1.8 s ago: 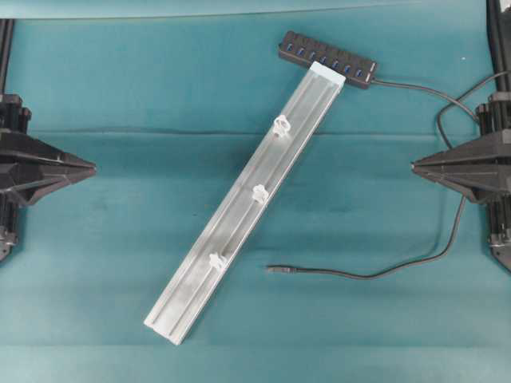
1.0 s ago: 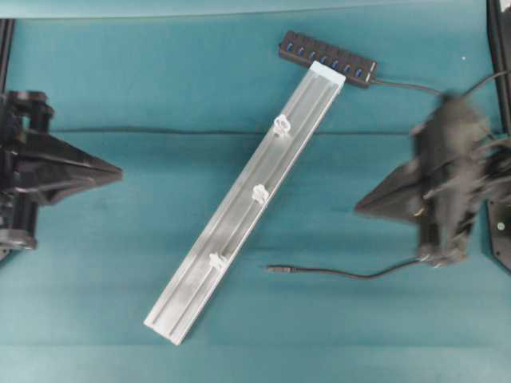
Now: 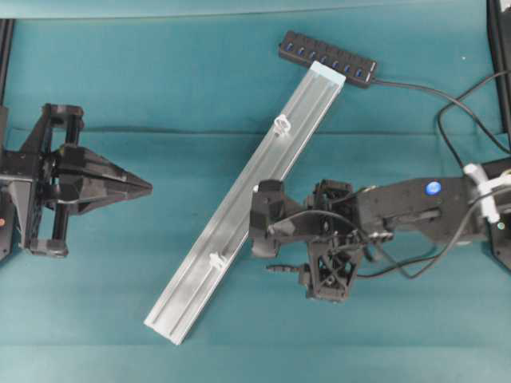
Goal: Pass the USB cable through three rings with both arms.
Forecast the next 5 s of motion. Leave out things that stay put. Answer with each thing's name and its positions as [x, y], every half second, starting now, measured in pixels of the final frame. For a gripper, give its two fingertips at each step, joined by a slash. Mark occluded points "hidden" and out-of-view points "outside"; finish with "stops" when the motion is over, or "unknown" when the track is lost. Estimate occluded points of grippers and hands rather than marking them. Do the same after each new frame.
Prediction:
black USB cable: [447, 215] [448, 215] [450, 215] [451, 214] [450, 196] [448, 163] [449, 124] [451, 100] [446, 96] [439, 105] [432, 116]
robot's left gripper: [145, 187]/[145, 188] [146, 189]/[146, 190] [146, 193]/[146, 194] [145, 195]/[145, 196] [145, 195]/[145, 196] [143, 194]/[143, 195] [139, 193]/[139, 193] [131, 185]/[131, 186] [127, 181]/[127, 182] [132, 182]/[132, 183] [138, 184]/[137, 185]
robot's right gripper: [303, 280]/[307, 231] [300, 296]/[302, 250] [301, 280]/[302, 262] [306, 278]/[306, 272] [298, 252]/[298, 245] [315, 173]/[314, 166] [338, 87]/[337, 81] [353, 64]/[350, 58] [338, 72]/[334, 68] [318, 92]/[314, 87] [303, 108]/[299, 104]

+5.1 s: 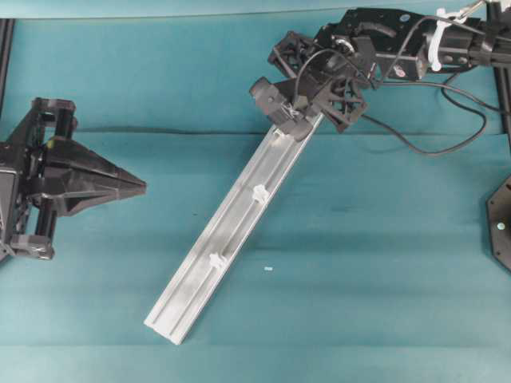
black USB cable: [431, 118] [427, 126] [424, 126] [422, 126] [419, 126] [419, 126] [419, 126] [419, 126] [419, 127] [416, 127] [410, 123]
robot's left gripper: [139, 185]/[138, 186] [165, 153]/[164, 161] [217, 133]/[228, 177] [242, 112]/[263, 147] [256, 122]/[273, 157] [268, 116]/[284, 155] [275, 122]/[287, 150] [279, 133]/[282, 140] [278, 132]/[281, 138] [271, 137]/[273, 142] [261, 142]/[264, 146]
robot's right gripper: [301, 110]/[297, 106] [298, 116]/[294, 111] [296, 119]/[292, 115] [293, 122]/[289, 118] [293, 124]/[289, 119] [295, 126]/[291, 121] [296, 125]/[292, 120] [294, 126]/[291, 121] [292, 125]/[285, 114] [308, 146]/[291, 106] [310, 133]/[303, 90]

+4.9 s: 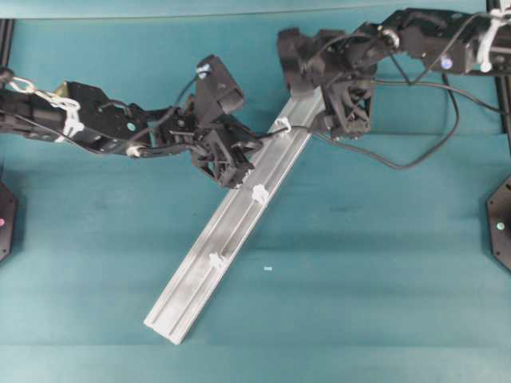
black USB cable: [412, 124] [399, 117] [397, 115] [396, 115] [396, 115] [398, 112] [399, 110] [396, 109] [392, 109] [390, 108] [386, 107]
robot's left gripper: [264, 139]/[267, 144] [252, 156]/[255, 160] [253, 154]/[256, 158] [253, 153]/[256, 158] [236, 151]/[257, 186] [182, 158]/[198, 195] [147, 148]/[159, 187] [143, 145]/[154, 184] stops
robot's right gripper: [311, 132]/[302, 89] [283, 151]/[272, 106] [273, 147]/[265, 122] [268, 142]/[265, 133] [277, 138]/[273, 131] [289, 152]/[285, 147] [299, 157]/[294, 152] [299, 163]/[294, 159] [290, 171]/[284, 166] [291, 166]/[286, 162] [274, 183]/[268, 179]

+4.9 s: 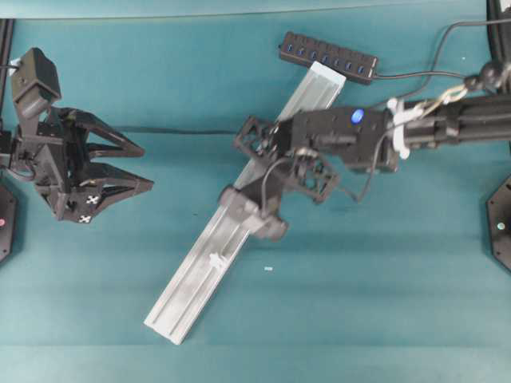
black USB cable: [386, 107] [384, 106] [383, 105] [382, 105] [382, 105] [382, 105] [381, 105] [377, 103] [373, 102] stops
robot's left gripper: [142, 145]/[153, 184] [144, 150]/[154, 190] [170, 166]/[179, 205] [210, 174]/[222, 213] [237, 173]/[250, 213] [252, 191]/[254, 198] [252, 193]/[254, 198] [239, 206]/[240, 210] [231, 207]/[233, 211] [228, 204]/[230, 207] [227, 204]/[229, 207]
robot's right gripper: [278, 178]/[272, 174] [278, 187]/[273, 182] [277, 186]/[273, 180] [274, 193]/[271, 187] [274, 192]/[270, 187] [273, 189]/[270, 183] [271, 189]/[268, 182] [283, 203]/[267, 161] [266, 203]/[252, 159] [252, 218]/[235, 176] [242, 205]/[240, 199]

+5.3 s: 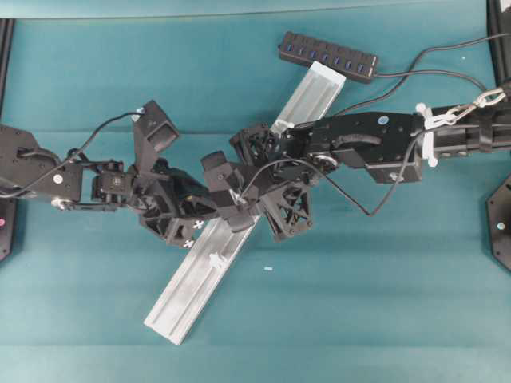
black USB cable: [369, 102] [364, 101] [358, 102] [352, 104] [344, 100] [336, 95] [331, 92] stops
robot's left gripper: [225, 204]/[228, 208] [214, 198]/[223, 214] [178, 202]/[192, 239] [124, 196]/[133, 235] [113, 188]/[118, 228] [111, 188]/[115, 228] [122, 196]/[126, 234] [155, 238]/[158, 278] [188, 251]/[196, 290] [199, 259]/[206, 291] [205, 274]/[206, 278]
robot's right gripper: [241, 205]/[239, 199] [245, 203]/[242, 198] [247, 205]/[243, 200] [250, 217]/[245, 214] [237, 228]/[231, 225] [231, 246]/[226, 243] [223, 259]/[219, 255] [222, 256]/[218, 251] stops

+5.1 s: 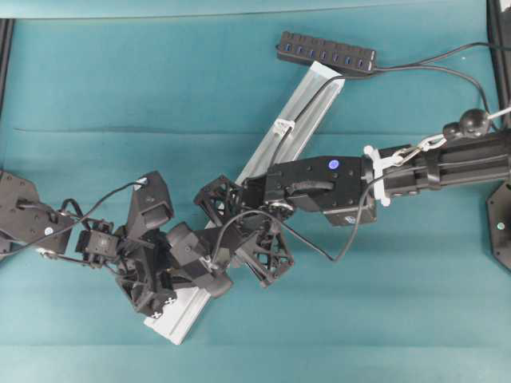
black USB cable: [331, 92] [329, 93] [327, 94] [315, 107] [304, 120] [301, 124] [299, 126] [299, 126] [299, 126] [297, 128] [295, 129]
robot's left gripper: [205, 273]/[206, 277] [205, 273]/[206, 277] [191, 277]/[192, 281] [172, 292]/[173, 296] [147, 284]/[147, 288] [144, 281]/[143, 286] [141, 278]/[141, 283] [144, 268]/[143, 271] [142, 269]/[142, 269] [141, 236]/[140, 250] [128, 210]/[115, 258]
robot's right gripper: [223, 254]/[219, 249] [227, 256]/[219, 246] [245, 264]/[216, 222] [243, 249]/[220, 203] [245, 199]/[231, 146] [265, 182]/[266, 128] [267, 178]/[273, 125] [266, 179]/[272, 125] [266, 179]/[272, 126] [266, 179]/[272, 126] [271, 174]/[276, 118]

